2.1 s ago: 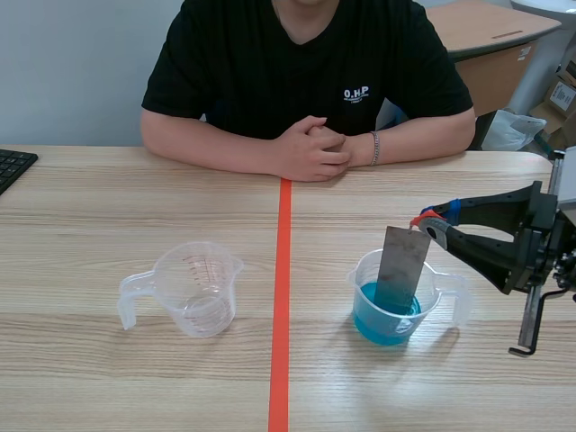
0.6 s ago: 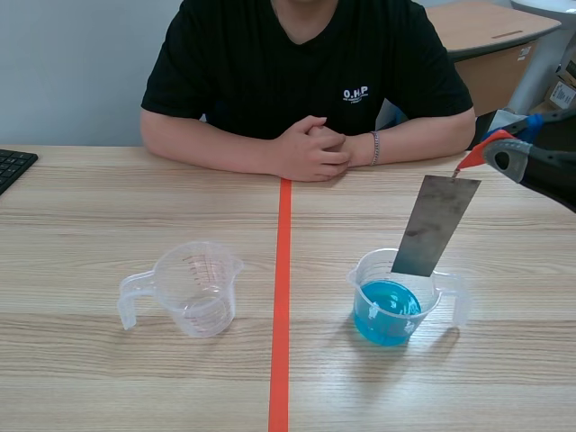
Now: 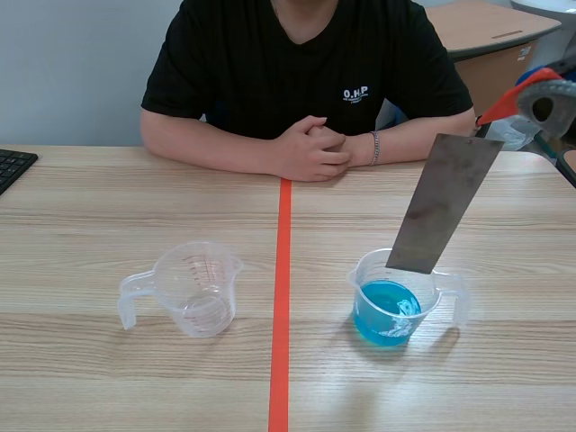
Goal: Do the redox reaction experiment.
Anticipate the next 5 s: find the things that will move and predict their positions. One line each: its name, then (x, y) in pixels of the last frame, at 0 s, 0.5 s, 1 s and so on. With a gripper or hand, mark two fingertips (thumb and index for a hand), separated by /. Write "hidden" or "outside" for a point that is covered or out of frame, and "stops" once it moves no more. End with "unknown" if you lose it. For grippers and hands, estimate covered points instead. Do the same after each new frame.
metal plate with red tag: (446, 194) (457, 173) stops
robot's left gripper: outside outside outside (14, 430)/(14, 430) (127, 278)/(127, 278) (271, 227)/(271, 227) (316, 226)/(316, 226) (354, 214)/(354, 214) (371, 213)/(371, 213) stops
robot's right gripper: (533, 90)/(533, 87) (551, 61)/(552, 57) stops

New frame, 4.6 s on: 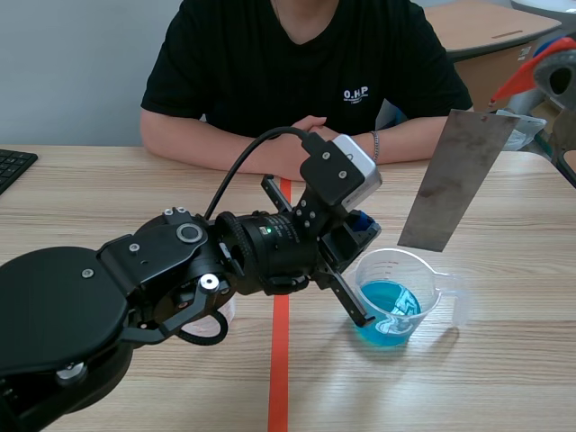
metal plate with red tag: (459, 169) (459, 169) (459, 168) (459, 170) (460, 166) (455, 139) (409, 133) (327, 129) (205, 136) (178, 150) (196, 179)
robot's left gripper: (371, 213)/(371, 213) (364, 217)/(364, 217) (297, 229)/(297, 229) (116, 298)/(116, 298) outside outside outside outside outside outside outside
robot's right gripper: (551, 61)/(552, 57) (552, 59)/(552, 56) (552, 59)/(552, 56) (551, 61)/(551, 57) (547, 66)/(548, 62) (559, 12)/(560, 9) (485, 7)/(486, 4) (367, 18)/(368, 15) (205, 19)/(206, 16) (156, 44)/(158, 41) (183, 96)/(184, 93)

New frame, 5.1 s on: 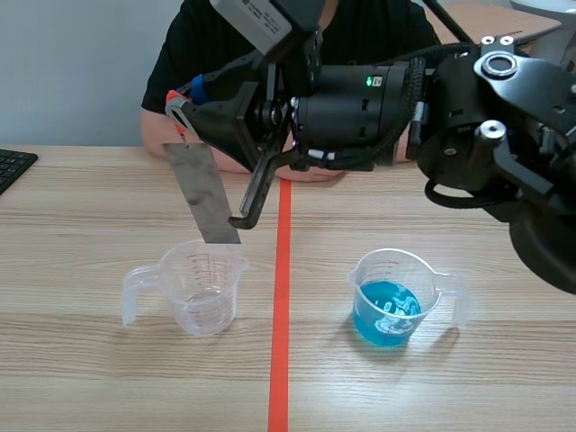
metal plate with red tag: (201, 185) (185, 189) (178, 215) (184, 243) (176, 265) (144, 301) stops
robot's left gripper: outside outside outside outside outside outside outside outside outside/(63, 430) (27, 187)/(104, 256) (113, 125)/(194, 192)
robot's right gripper: (179, 105)/(181, 103) (166, 96)/(168, 94) (155, 113)/(156, 111) (172, 183)/(173, 181) (155, 226)/(169, 193) (126, 249)/(166, 160) (182, 237)/(228, 153) (252, 230)/(322, 143) (357, 254)/(443, 167) (387, 302)/(479, 209) (387, 303)/(479, 210)

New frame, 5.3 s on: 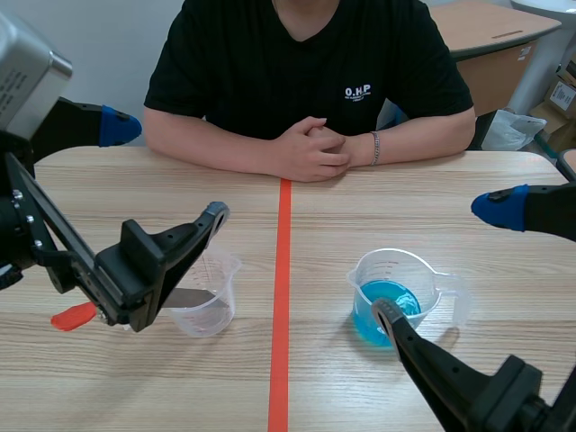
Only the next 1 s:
hand on the left: (326, 121)/(345, 139) (221, 163)/(222, 185) outside
hand on the right: (310, 131)/(295, 144) (296, 132)/(293, 140) (296, 132)/(293, 140)
robot's left gripper: (127, 118)/(209, 185) (125, 126)/(207, 192) (125, 137)/(204, 204)

